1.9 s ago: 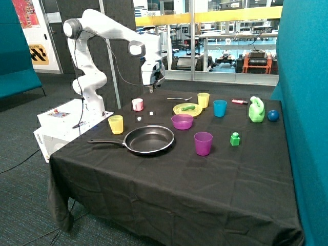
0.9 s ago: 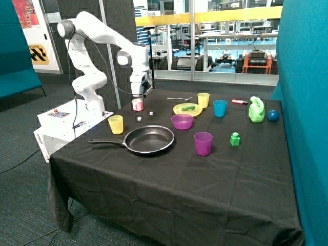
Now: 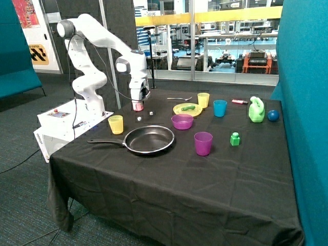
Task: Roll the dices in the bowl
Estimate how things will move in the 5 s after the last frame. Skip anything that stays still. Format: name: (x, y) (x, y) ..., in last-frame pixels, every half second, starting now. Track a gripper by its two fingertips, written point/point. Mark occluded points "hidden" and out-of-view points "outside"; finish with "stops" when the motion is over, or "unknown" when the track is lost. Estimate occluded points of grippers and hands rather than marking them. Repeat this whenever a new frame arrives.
gripper: (142, 105)/(142, 104) (142, 108)/(143, 106) (139, 111)/(142, 107) (137, 113)/(140, 109) (136, 115)/(139, 111) (137, 118)/(140, 114) (138, 119)/(140, 116) (138, 120)/(140, 117) stops

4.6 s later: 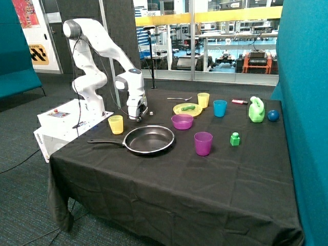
small white die: (139, 119) (139, 119) (139, 118) (146, 111) (160, 106) (168, 106) (177, 106) (184, 105) (184, 105) hidden hidden
gripper: (139, 121)/(141, 119) (139, 121)/(141, 119) (139, 119)/(140, 118) (147, 112)/(147, 111) (160, 108)/(161, 107) (171, 108)/(172, 106) (179, 109)/(180, 108) (185, 106)/(185, 105) (185, 103)/(186, 101) (183, 101)/(184, 99) (179, 102)/(181, 98)

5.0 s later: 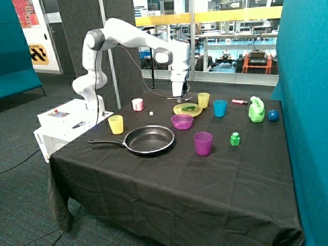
gripper: (179, 102)/(181, 98) (166, 103)/(168, 99) (154, 102)/(156, 99) (149, 102)/(150, 100) (148, 104)/(148, 102) (148, 107)/(149, 104) (149, 109)/(149, 106) (149, 112)/(149, 110) (150, 113)/(150, 111) stops

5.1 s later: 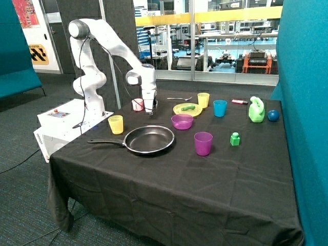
small white die: (151, 113) (151, 113) (151, 113) (151, 113) (151, 113) (151, 110) (157, 100) (167, 92) (174, 92) (180, 95) (184, 98)
gripper: (151, 114)/(151, 112) (151, 115)/(151, 113) (151, 115)/(151, 113) (151, 115)/(152, 114) (151, 115)/(151, 114) (151, 114)/(151, 113) (156, 101)/(156, 100) (166, 94)/(166, 93) (174, 93)/(174, 92) (180, 97)/(180, 96) (185, 100)/(186, 99)

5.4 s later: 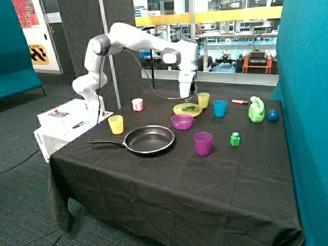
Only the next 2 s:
gripper: (187, 101)/(188, 100) (188, 103)/(189, 100) (187, 104)/(188, 100) (179, 104)/(181, 100) (171, 104)/(173, 100)

